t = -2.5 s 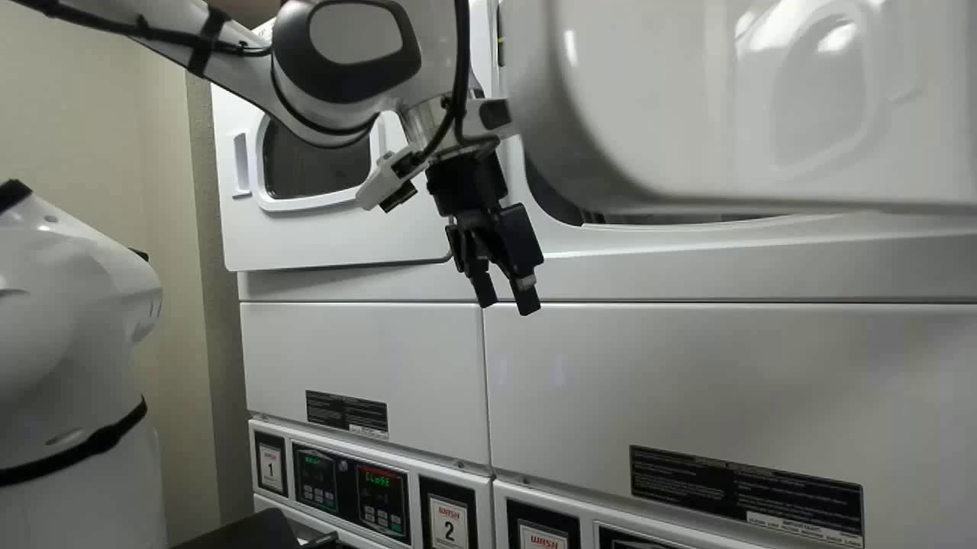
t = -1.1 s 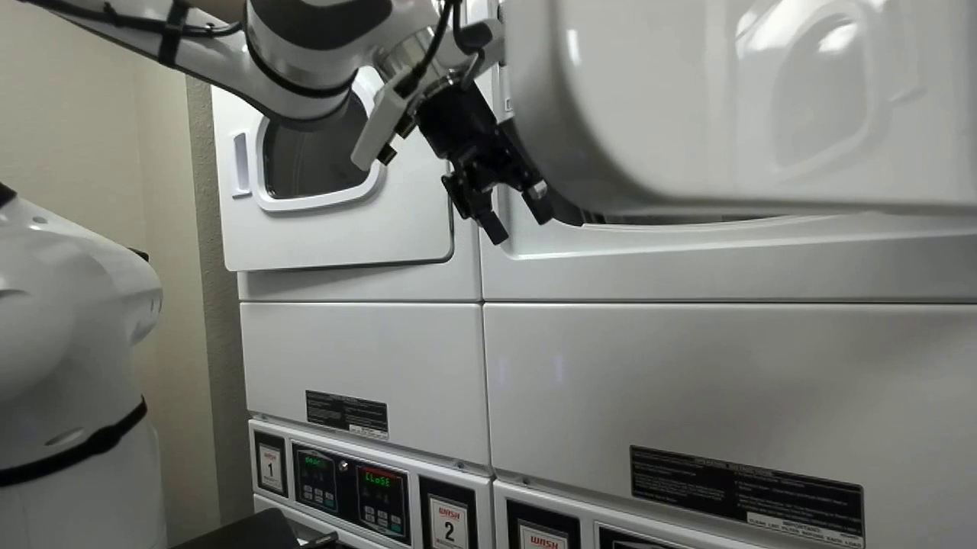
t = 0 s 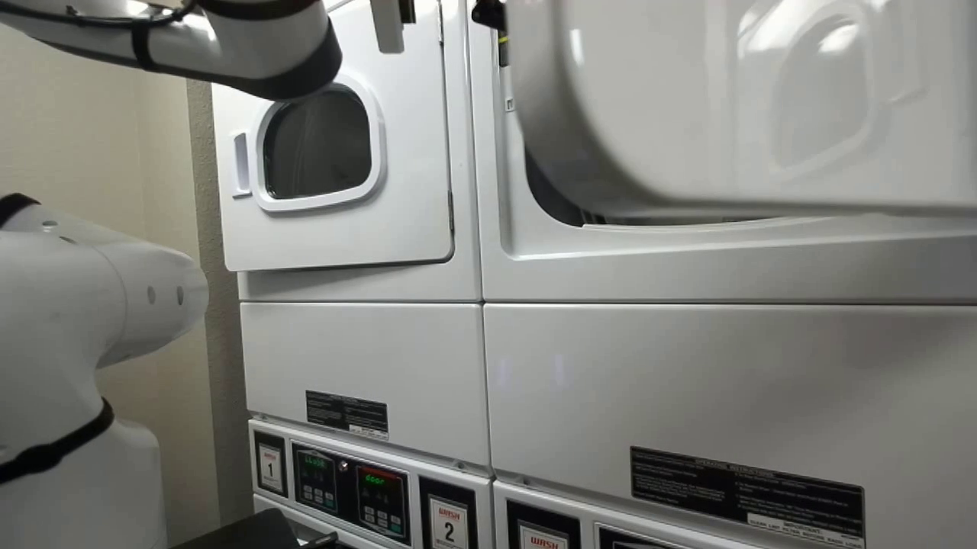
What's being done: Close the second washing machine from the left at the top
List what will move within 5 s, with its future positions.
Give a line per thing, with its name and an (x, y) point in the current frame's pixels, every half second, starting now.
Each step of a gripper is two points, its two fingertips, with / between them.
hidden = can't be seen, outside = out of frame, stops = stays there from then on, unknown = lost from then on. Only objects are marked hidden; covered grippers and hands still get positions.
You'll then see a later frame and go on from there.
white washing machine door: (756, 76) (756, 76) (756, 76) (756, 76) (756, 76) (756, 76) (756, 76) (756, 76) (748, 72) (730, 62) (712, 51)
gripper: outside/(580, 7) outside/(576, 13) outside outside outside outside outside outside outside outside outside

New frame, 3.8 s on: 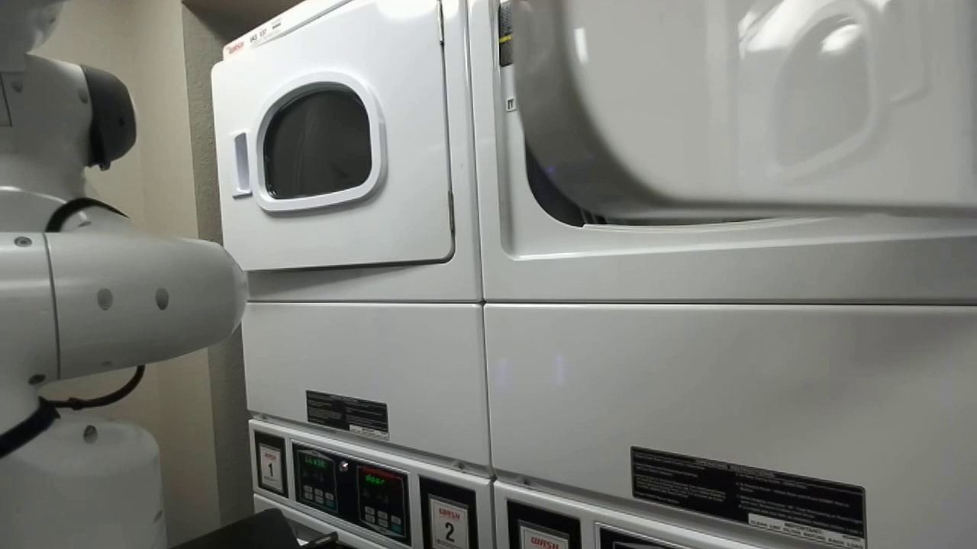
white washing machine door: (756, 76) (737, 66) (719, 55) (703, 46) (707, 48) (714, 52) (721, 56) (728, 60) (734, 63) stops
gripper: outside outside outside outside outside outside outside/(493, 43) (546, 24)/(500, 73) (542, 69)/(496, 97) (547, 82)/(501, 107) (551, 85)/(505, 112)

